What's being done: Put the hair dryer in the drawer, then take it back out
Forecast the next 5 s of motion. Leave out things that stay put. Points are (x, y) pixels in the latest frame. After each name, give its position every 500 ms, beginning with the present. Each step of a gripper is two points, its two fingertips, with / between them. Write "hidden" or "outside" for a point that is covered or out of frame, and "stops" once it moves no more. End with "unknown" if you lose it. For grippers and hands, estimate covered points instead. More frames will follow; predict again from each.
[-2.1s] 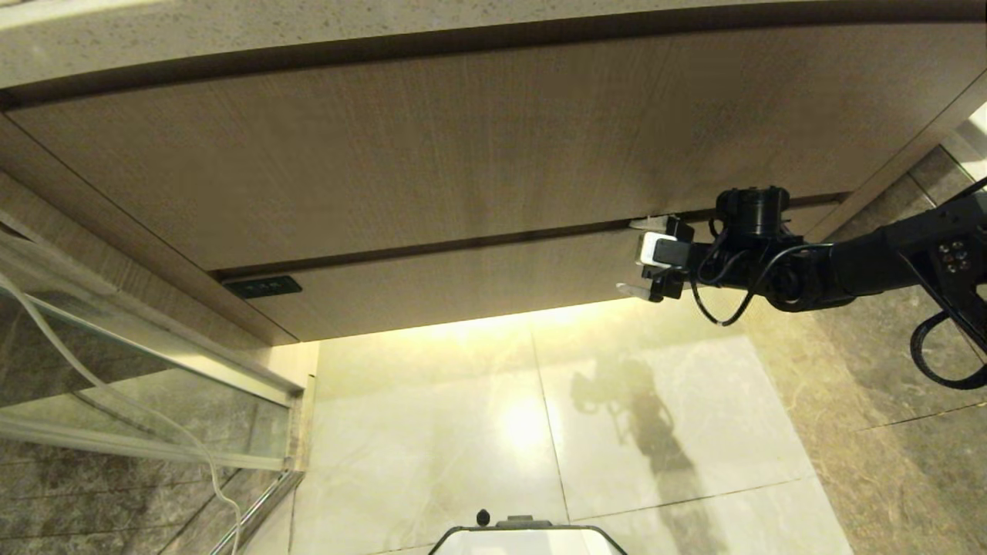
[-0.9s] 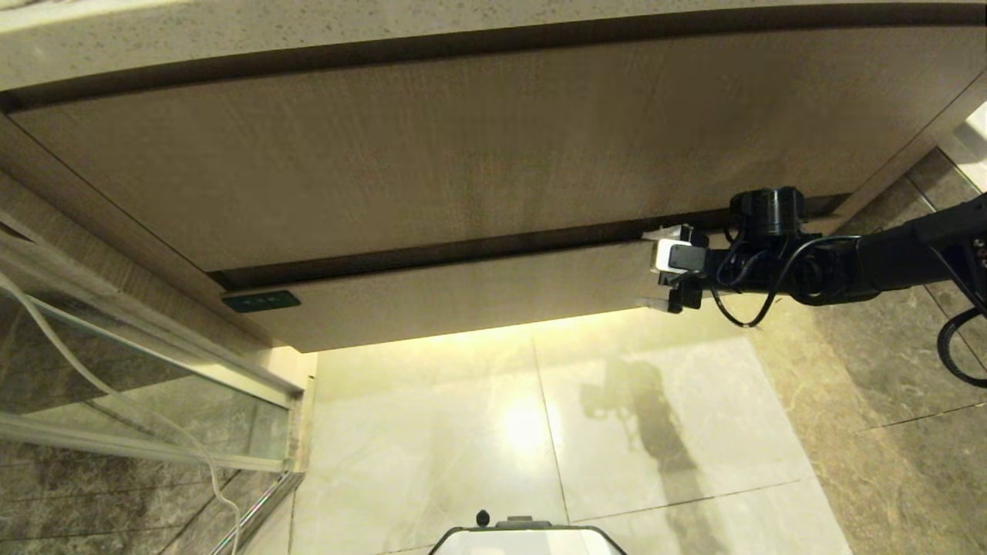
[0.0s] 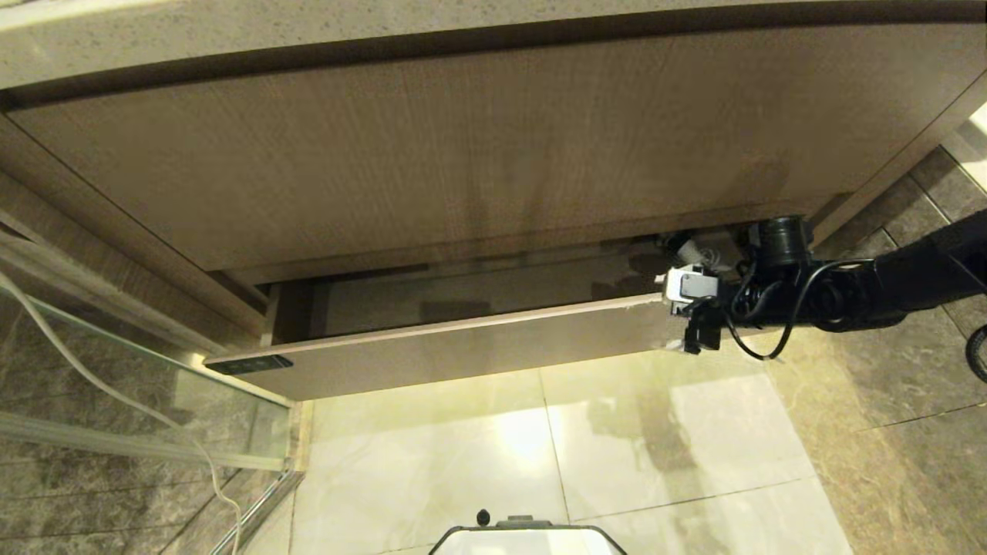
wooden drawer: (529, 315) (533, 321) (537, 329) (541, 338) (545, 349) (548, 357) stops
white hair dryer: (685, 250) (684, 256) (686, 264) (690, 274) (696, 285) (700, 293) stops
robot's right gripper: (650, 348)/(655, 286) (670, 355)/(678, 287) (740, 399)/(760, 333) (875, 437)/(892, 414) (962, 446)/(965, 445) (881, 338)/(883, 338) (791, 306)/(834, 299) (732, 312)/(782, 301) (708, 318)/(757, 303) (694, 324)/(741, 310) (694, 328)/(740, 315)

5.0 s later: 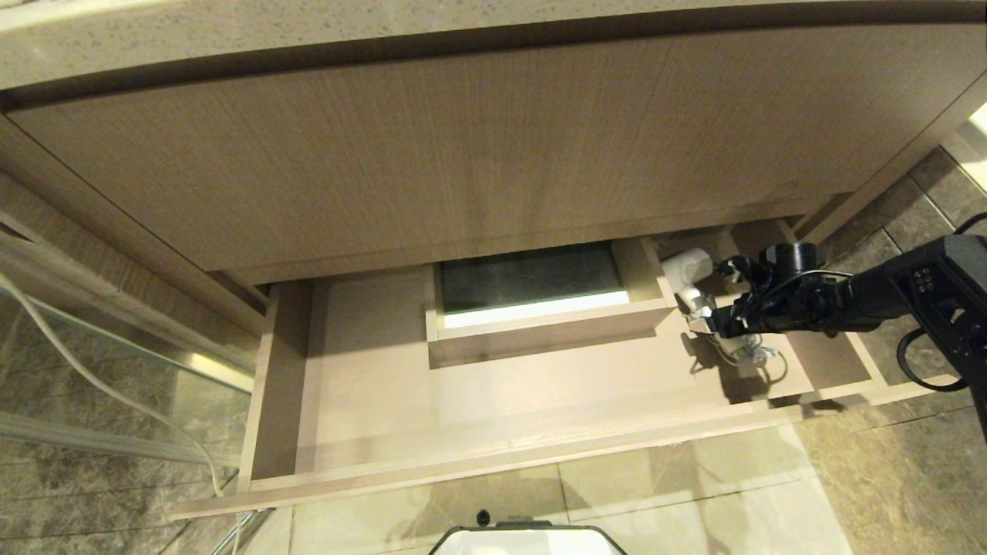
white hair dryer: (703, 298) (708, 299) (714, 298) (736, 299) (777, 302) (819, 308) (866, 317) (805, 348) (712, 325) (700, 321) (700, 321)
robot's right gripper: (694, 328)/(740, 315) (700, 326)/(727, 318) (706, 320)/(728, 314) (731, 308)/(754, 301) (767, 304)/(791, 298) (811, 310)/(839, 300) (869, 309)/(894, 299) (936, 311)/(938, 310) (937, 311)/(939, 310) (901, 312)/(903, 312) (836, 326)/(838, 325)

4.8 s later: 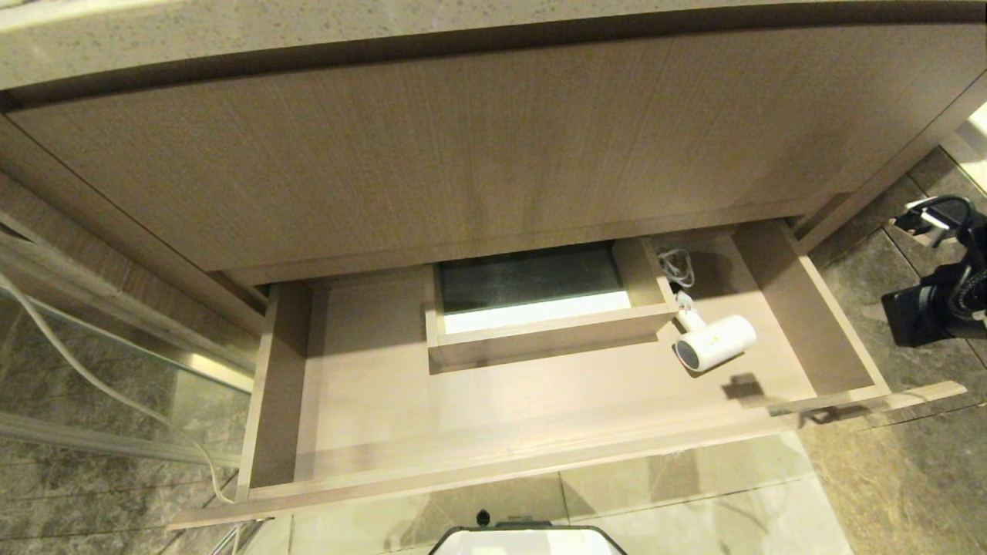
robot's right gripper: (867, 313)/(869, 312) (808, 337)/(809, 337) (763, 331)/(797, 322) (713, 340)/(757, 335) (697, 344)/(743, 337) (694, 340)/(741, 331) (683, 336)/(729, 325) (671, 328)/(715, 316) (664, 325)/(707, 313) (661, 324)/(703, 312) (675, 324)/(697, 318)

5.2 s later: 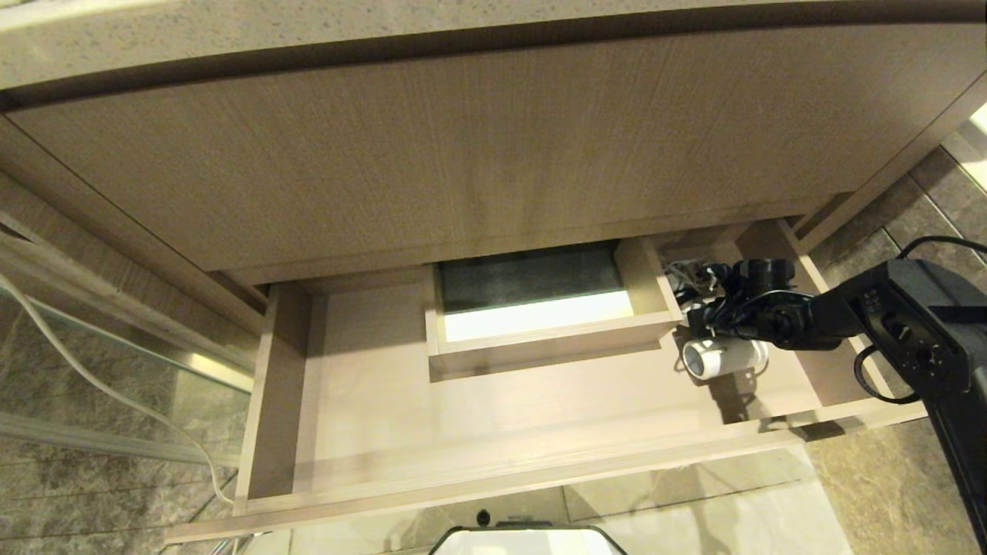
white hair dryer: (709, 330) (723, 320) (757, 307) (781, 298) (814, 284) (858, 275) (892, 284) (935, 301) (971, 318) (983, 318) (985, 316)
robot's right gripper: (679, 322)/(697, 317) (700, 311)/(720, 307) (737, 302)/(758, 298) (753, 293)/(776, 289) (785, 286)/(810, 279) (824, 281)/(851, 272) (856, 284)/(885, 275) (910, 310)/(942, 301) (954, 301)/outside (981, 289)/outside outside

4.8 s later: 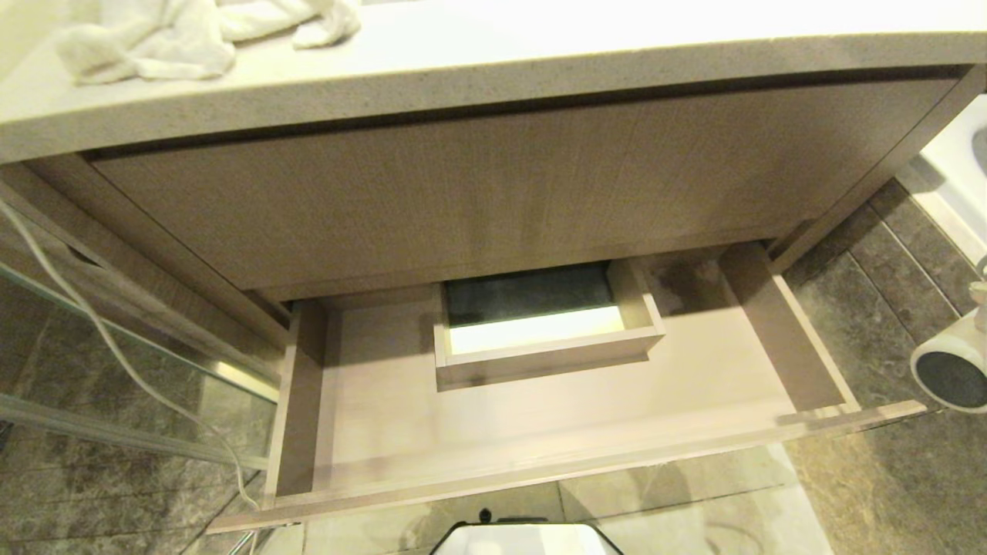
wooden drawer: (551, 379) (549, 387) (547, 395) (547, 395) (546, 396) (547, 400) (549, 407) (551, 437) (551, 459) (552, 473) (554, 489)
white hair dryer: (985, 316) (985, 316) (985, 313) (985, 308) (985, 304) (985, 303) (985, 305) (985, 304) (985, 303) (985, 298) (985, 290)

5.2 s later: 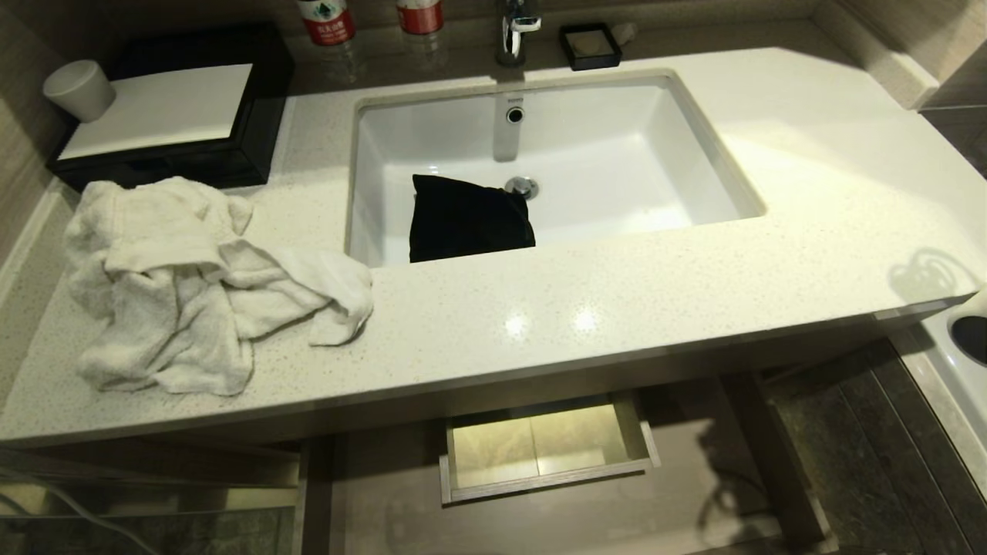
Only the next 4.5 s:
white hair dryer: (985, 287) (985, 249) (985, 222) (958, 212) (929, 202) (910, 196) (910, 196) (910, 196) (914, 194) (919, 191)
robot's right gripper: outside outside (972, 185)/outside (919, 184)/(948, 167) (886, 199)/(941, 165) (914, 207)/(972, 174) (982, 214)/(985, 212) outside outside outside

